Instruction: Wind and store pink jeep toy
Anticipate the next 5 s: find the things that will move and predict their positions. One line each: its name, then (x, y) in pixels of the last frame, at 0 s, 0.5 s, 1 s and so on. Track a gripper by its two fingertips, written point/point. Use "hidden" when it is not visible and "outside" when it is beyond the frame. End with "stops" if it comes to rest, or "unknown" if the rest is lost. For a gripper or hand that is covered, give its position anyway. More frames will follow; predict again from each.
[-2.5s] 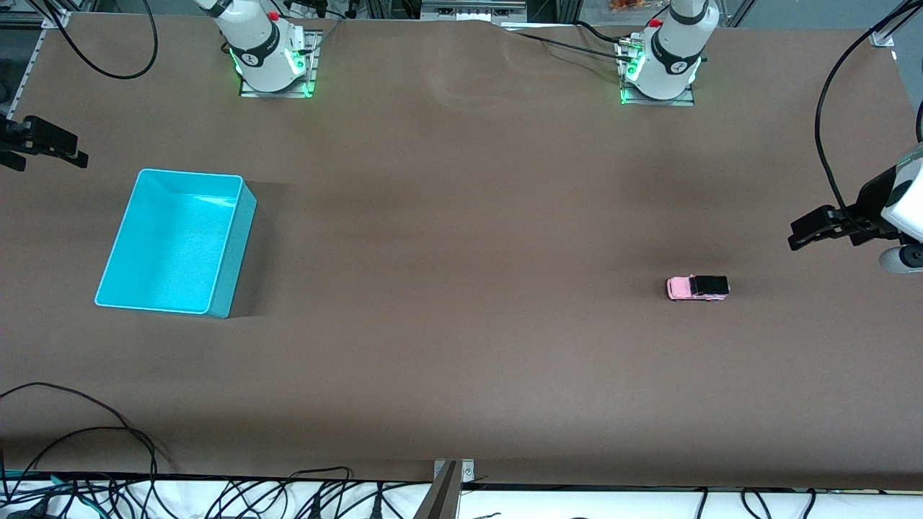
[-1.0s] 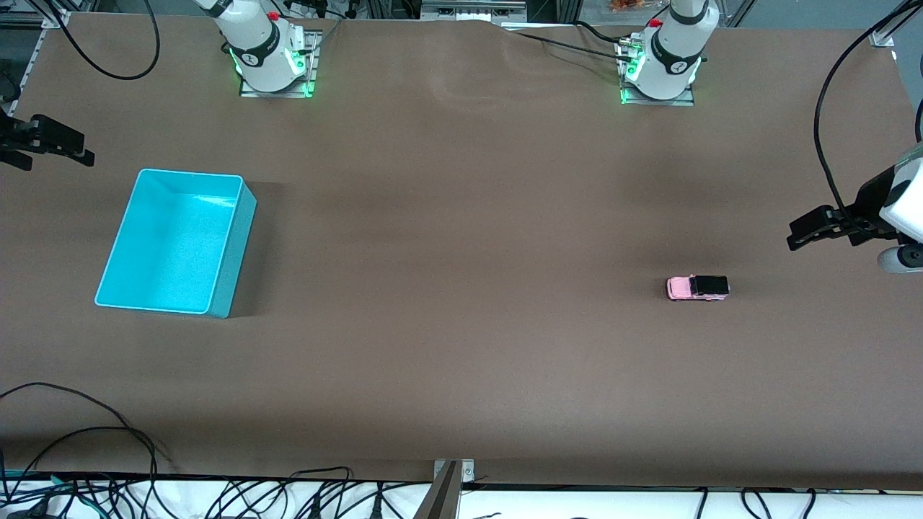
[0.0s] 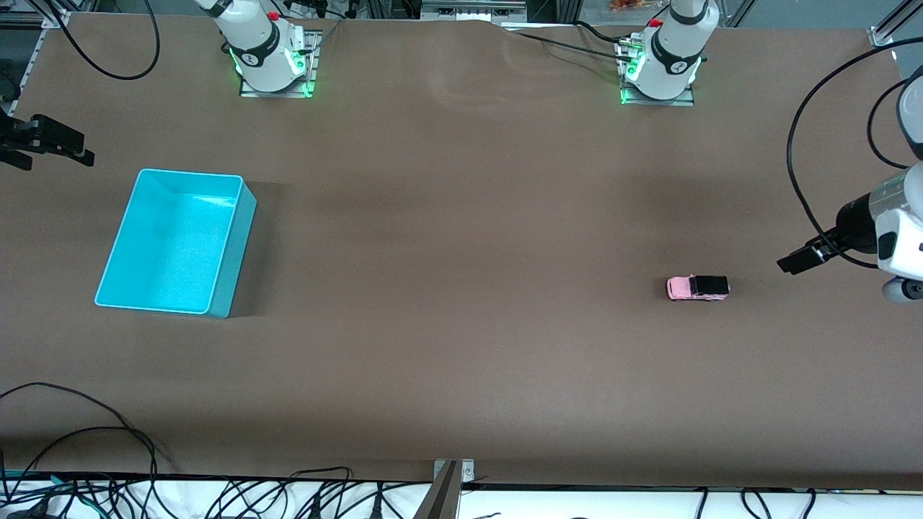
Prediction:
pink toy jeep: (698, 288) (698, 288) (698, 288) (698, 288) (698, 288) (695, 289) (673, 289) (656, 287) (663, 287) (684, 288) (713, 289)
robot's left gripper: (782, 266)/(821, 238) (752, 290)/(769, 247) (736, 310)/(736, 267) (722, 310)/(714, 272) (707, 306)/(701, 270) (701, 298)/(698, 278) (672, 298)/(669, 279) (657, 296)/(656, 277) (665, 297)/(663, 278) (687, 299)/(685, 279) (720, 300)/(719, 280)

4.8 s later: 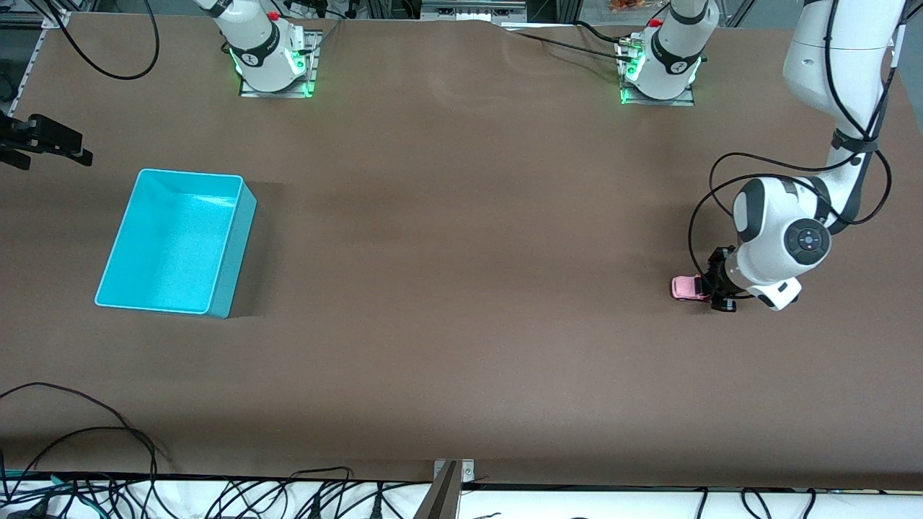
pink toy jeep: (702, 288) (730, 290) (737, 290) (707, 287) (638, 281) (554, 273) (470, 265) (376, 254) (299, 245) (275, 242) (273, 242)
robot's left gripper: (707, 299)/(706, 279) (736, 301)/(734, 281) (746, 302)/(744, 279) (777, 299)/(777, 261) (815, 296)/(827, 257) (835, 292)/(874, 269) (846, 250)/(905, 247) (822, 235)/(884, 238) (806, 238)/(865, 241) (808, 238)/(866, 241) (816, 239)/(874, 240)
robot's right gripper: (30, 164)/(88, 160) (30, 164)/(88, 160) (30, 164)/(88, 160) (30, 164)/(88, 160) (30, 164)/(88, 160) (30, 164)/(87, 160) (30, 164)/(87, 160) (32, 162)/(89, 158) (31, 160)/(89, 157) (43, 163)/(97, 168) (89, 181)/(133, 204)

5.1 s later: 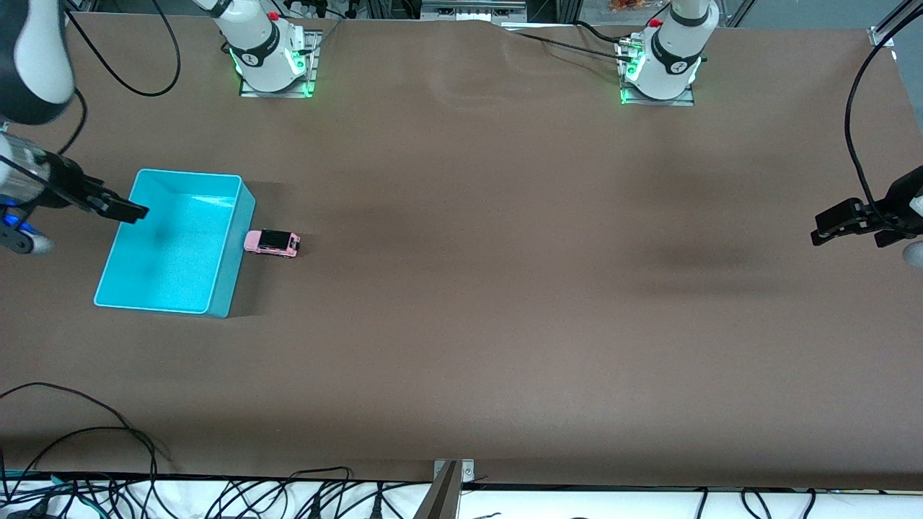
pink toy jeep: (273, 242) (273, 242) (273, 242) (273, 242) (271, 243) (264, 246) (231, 247) (172, 240) (181, 240) (192, 244) (195, 245)
robot's right gripper: (104, 188)/(145, 213) (179, 203)/(203, 238) (238, 212)/(246, 249) (260, 225)/(256, 261) (274, 234)/(270, 258) (275, 240)/(272, 259) (221, 235)/(217, 258) (161, 227)/(157, 249) (184, 230)/(181, 249) (192, 229)/(188, 260) (148, 202)/(152, 246)

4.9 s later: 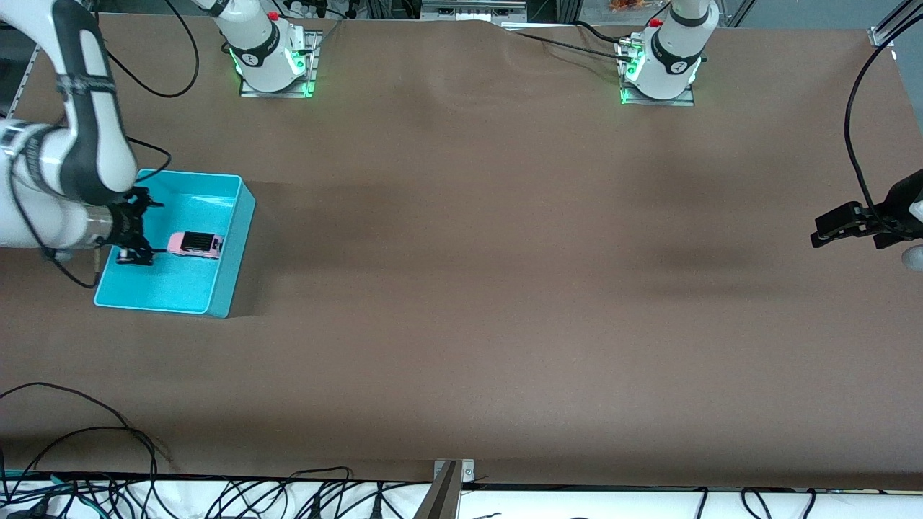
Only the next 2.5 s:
robot's right gripper: (157, 206)/(160, 249) (92, 182)/(108, 229) (53, 185)/(79, 229) (57, 195)/(99, 218) (57, 178)/(107, 192) (53, 175)/(105, 188)

